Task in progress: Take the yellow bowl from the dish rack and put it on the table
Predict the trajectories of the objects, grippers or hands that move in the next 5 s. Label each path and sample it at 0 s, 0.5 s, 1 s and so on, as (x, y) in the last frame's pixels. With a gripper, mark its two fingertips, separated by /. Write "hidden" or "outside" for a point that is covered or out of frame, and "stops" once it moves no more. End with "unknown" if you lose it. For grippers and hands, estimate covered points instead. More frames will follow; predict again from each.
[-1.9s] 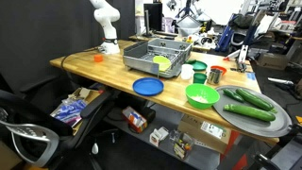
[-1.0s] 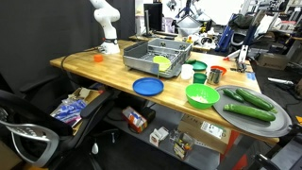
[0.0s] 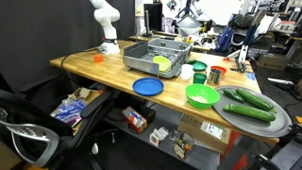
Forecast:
gripper: outside (205, 4)/(200, 9) (192, 17)/(186, 22) (192, 16)/(186, 22) (183, 26)/(178, 32) (174, 41)/(169, 47) (172, 42)/(167, 48) (175, 44)/(169, 49) (173, 51)/(168, 56) (168, 55)/(163, 60) (166, 58)/(162, 61)

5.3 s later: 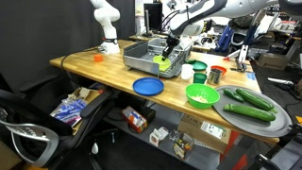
yellow bowl: (162, 64) (161, 59) (159, 49) (157, 41) (166, 56) (174, 70) (175, 75) (176, 81) (175, 85) (175, 88) (175, 89)
gripper: (165, 59)/(163, 60) (165, 56)/(165, 56) (164, 47)/(164, 47) (162, 38)/(162, 38) (170, 42)/(170, 42) (180, 68)/(179, 68) (179, 70)/(179, 70) (181, 77)/(180, 77) (180, 81)/(180, 81) (181, 81)/(179, 82) (182, 76)/(177, 78)

